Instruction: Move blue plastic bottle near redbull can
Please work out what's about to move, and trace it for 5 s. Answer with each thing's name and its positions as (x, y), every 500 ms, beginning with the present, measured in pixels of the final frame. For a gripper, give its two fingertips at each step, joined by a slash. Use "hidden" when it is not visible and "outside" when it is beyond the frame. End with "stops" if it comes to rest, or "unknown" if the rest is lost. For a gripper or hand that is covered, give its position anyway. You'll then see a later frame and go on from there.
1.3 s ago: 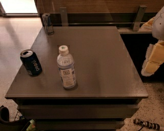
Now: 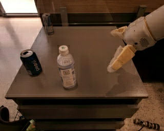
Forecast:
clear plastic water bottle: (67, 69) (67, 69) (67, 69) (67, 69) (67, 69) (67, 69) (67, 69) (66, 68) (65, 68) (67, 65) (68, 63)
robot gripper: (109, 70)/(112, 32) (92, 76)/(95, 39) (85, 80)/(88, 42) (82, 83)/(85, 44) (76, 84)/(80, 46) (71, 86)/(76, 48) (65, 86)/(70, 51) (59, 81)/(64, 56) (57, 75)/(61, 60) (59, 72)/(62, 57) (60, 69)/(64, 54)

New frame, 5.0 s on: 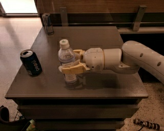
clear plastic water bottle: (68, 63) (76, 45) (81, 30) (79, 23) (76, 19) (72, 17) (66, 14) (61, 16) (60, 19) (61, 21) (61, 22)
robot gripper: (60, 69)/(64, 54) (69, 49)/(72, 39) (75, 34)/(77, 26) (73, 26)/(76, 20) (69, 21)/(73, 16) (66, 19)/(69, 14) (59, 15)/(63, 11) (55, 17)/(59, 13) (54, 20)/(58, 15) (55, 22)/(59, 18) (55, 23)/(59, 18)

